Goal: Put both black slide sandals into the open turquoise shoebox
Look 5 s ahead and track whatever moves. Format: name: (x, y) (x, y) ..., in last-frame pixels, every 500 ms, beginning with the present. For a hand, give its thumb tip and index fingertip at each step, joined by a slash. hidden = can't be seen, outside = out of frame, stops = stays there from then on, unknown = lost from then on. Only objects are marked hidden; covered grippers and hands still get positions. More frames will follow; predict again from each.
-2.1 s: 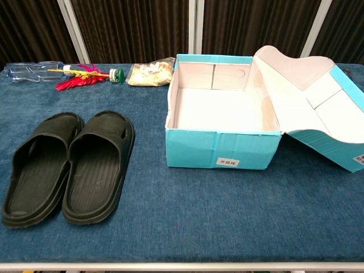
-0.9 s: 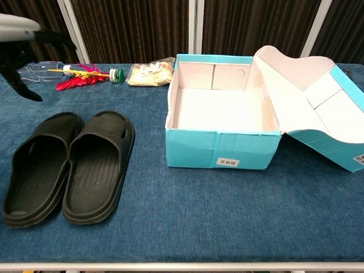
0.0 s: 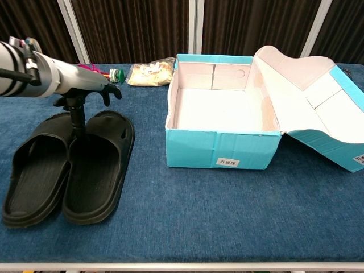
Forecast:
black slide sandal: (98, 167) (98, 167) (100, 172) (108, 127) (122, 65) (192, 33) (234, 57) (235, 84) (235, 100) (225, 108) (224, 107)
five-fingered robot hand: (83, 143)/(107, 105) (94, 142)/(114, 110) (100, 142)/(117, 118) (101, 99)/(113, 75) (105, 41)/(110, 17) (174, 17)/(176, 5) (217, 42)/(213, 17) (217, 69)/(216, 47) (217, 90)/(215, 70) (207, 101)/(209, 77) (208, 103)/(210, 71)

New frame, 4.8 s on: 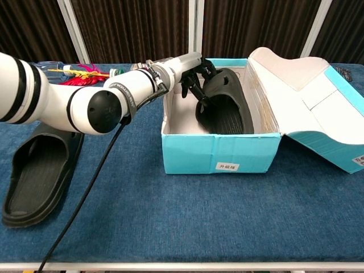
black slide sandal: (42, 170) (42, 170) (42, 170) (42, 170) (42, 170) (42, 170) (44, 164) (81, 98) (156, 45) (205, 58) (197, 81)
five-fingered robot hand: (209, 105)/(210, 80) (206, 101)/(210, 58) (201, 90)/(214, 39) (100, 81)/(120, 29) (50, 117)/(78, 68) (40, 148)/(68, 108) (41, 136)/(60, 110) (66, 68)/(76, 47) (143, 16)/(143, 2) (190, 33)/(187, 13) (183, 60)/(185, 35)

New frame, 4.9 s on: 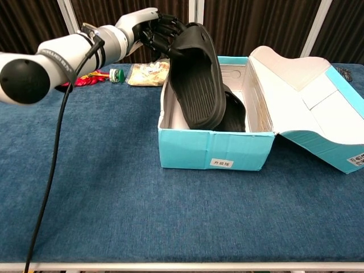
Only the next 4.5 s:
black slide sandal: (220, 109) (220, 111) (219, 113) (216, 114) (212, 112) stops
black slide sandal: (198, 78) (195, 93) (192, 102) (185, 102) (181, 99) (181, 99) (180, 101) stops
turquoise shoebox: (255, 111) (254, 111) (253, 112) (250, 113) (247, 113) stops
five-fingered robot hand: (183, 56)/(185, 31) (183, 76)/(185, 51) (180, 92)/(181, 64) (177, 100)/(186, 57) (159, 89)/(177, 41) (170, 63)/(188, 39) (175, 74)/(190, 56) (177, 83)/(190, 71) (134, 52)/(142, 40) outside

